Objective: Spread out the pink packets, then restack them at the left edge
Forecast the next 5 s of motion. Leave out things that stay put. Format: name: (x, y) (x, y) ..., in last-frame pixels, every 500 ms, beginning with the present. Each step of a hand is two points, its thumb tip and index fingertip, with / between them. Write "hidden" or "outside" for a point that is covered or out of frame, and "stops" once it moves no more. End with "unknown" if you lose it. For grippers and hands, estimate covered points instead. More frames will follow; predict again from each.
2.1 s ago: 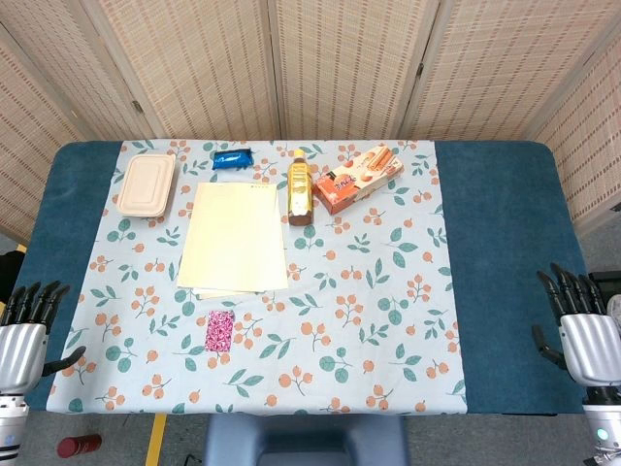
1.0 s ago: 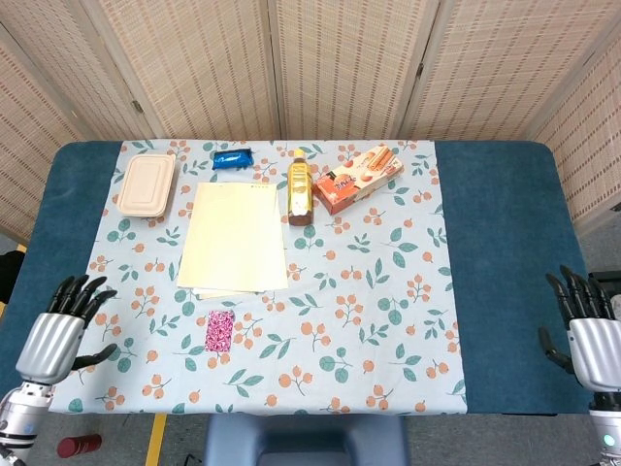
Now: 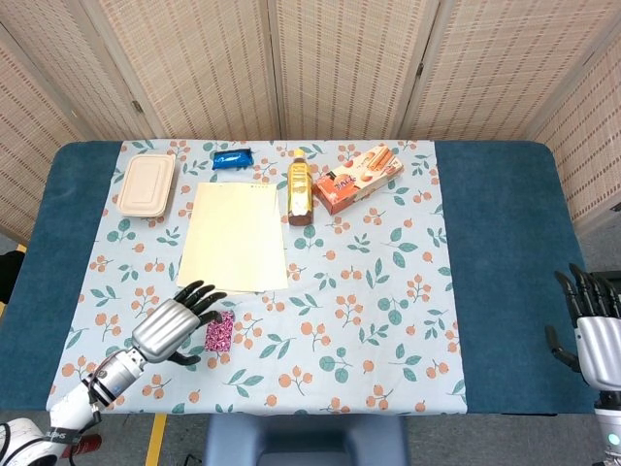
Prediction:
pink patterned packet: (219, 331) (219, 331) (219, 331) (219, 331) (219, 331) (206, 329) (193, 328) stops
pink patterned packet: (219, 331) (219, 331) (219, 331) (219, 331) (219, 331) (209, 330) (198, 329) stops
left robot hand: (200, 358)/(222, 319) (226, 362)/(233, 320) (232, 366)/(232, 324) (233, 370)/(234, 328) (229, 370)/(230, 330) (212, 364)/(209, 326) (191, 357)/(184, 320) (229, 364)/(225, 324) (230, 366)/(225, 326) (219, 363)/(214, 328) (209, 362)/(203, 326)

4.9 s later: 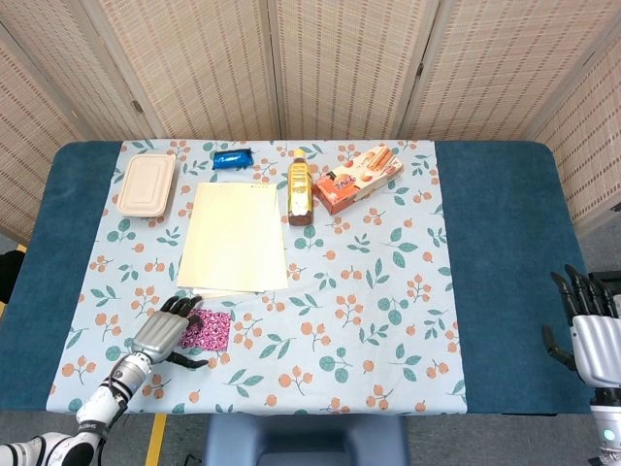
pink patterned packet: (193, 328) (193, 328) (190, 326) (184, 325) (181, 324) (175, 323) (158, 317) (151, 315) (148, 315) hidden (148, 315)
pink patterned packet: (217, 331) (217, 331) (228, 332) stops
pink patterned packet: (198, 329) (198, 329) (190, 327) (184, 325) stops
left robot hand: (208, 362)/(202, 326) (219, 364)/(214, 328) (209, 362)/(203, 326) (204, 359)/(197, 323) (199, 357)/(189, 323) (193, 354)/(182, 322) (181, 348)/(169, 317) (175, 342)/(163, 311) (159, 339)/(166, 292) (183, 347)/(196, 301) (214, 355)/(234, 310)
right robot hand: (544, 326)/(552, 273) (547, 328)/(555, 275) (544, 326)/(550, 272) (543, 325)/(548, 272) (544, 325)/(551, 273) (543, 325)/(549, 273) (542, 325)/(549, 272) (543, 326)/(550, 273) (545, 326)/(552, 273) (548, 329)/(556, 274) (556, 330)/(565, 277)

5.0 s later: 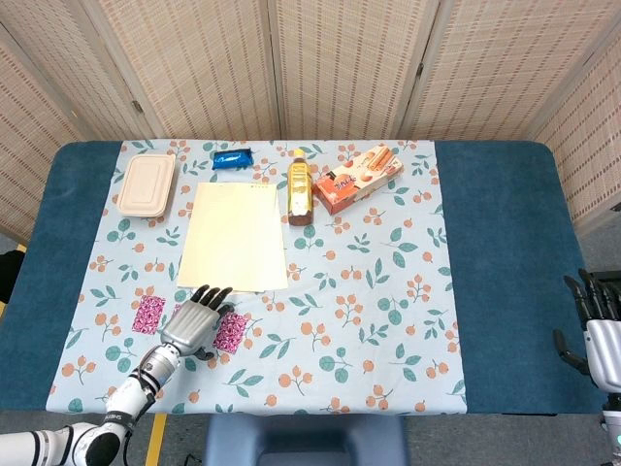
pink patterned packet: (230, 332) (230, 332) (230, 332) (230, 332) (228, 331) (217, 328) (180, 313) (152, 311) (147, 313) stops
left robot hand: (213, 354)/(233, 310) (223, 356)/(242, 311) (224, 355)/(241, 311) (225, 354)/(240, 310) (222, 352)/(236, 309) (212, 348)/(225, 306) (175, 337)/(186, 291) (147, 332)/(159, 289) (141, 334)/(153, 291) stops

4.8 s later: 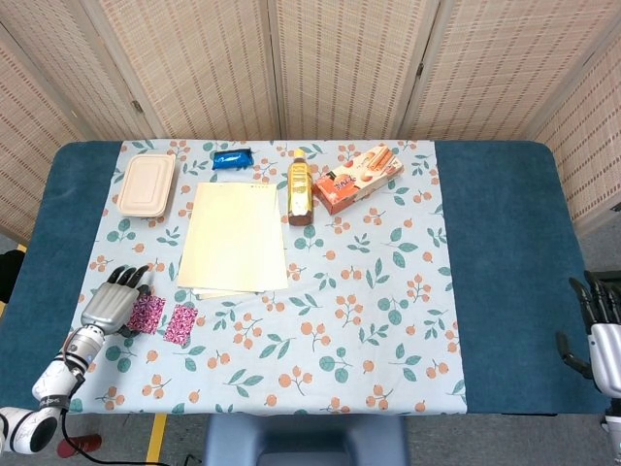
pink patterned packet: (180, 324) (180, 324) (180, 324) (180, 324) (180, 324) (180, 324) (180, 324) (180, 324) (178, 323) (159, 315) (150, 313)
left robot hand: (137, 333)/(148, 290) (138, 333)/(149, 290) (141, 334)/(153, 290) (147, 336)/(162, 291) (169, 344)/(185, 300) (176, 346)/(193, 303) (176, 346)/(190, 303) (175, 345)/(187, 302) (171, 342)/(183, 300) (152, 334)/(164, 291) (143, 333)/(153, 289)
right robot hand: (559, 333)/(570, 279) (561, 333)/(572, 279) (562, 332)/(573, 278) (562, 333)/(574, 279) (568, 335)/(581, 281) (569, 336)/(583, 282) (568, 335)/(581, 282) (567, 335)/(580, 282) (567, 335)/(581, 282) (566, 334)/(580, 281) (564, 334)/(576, 280)

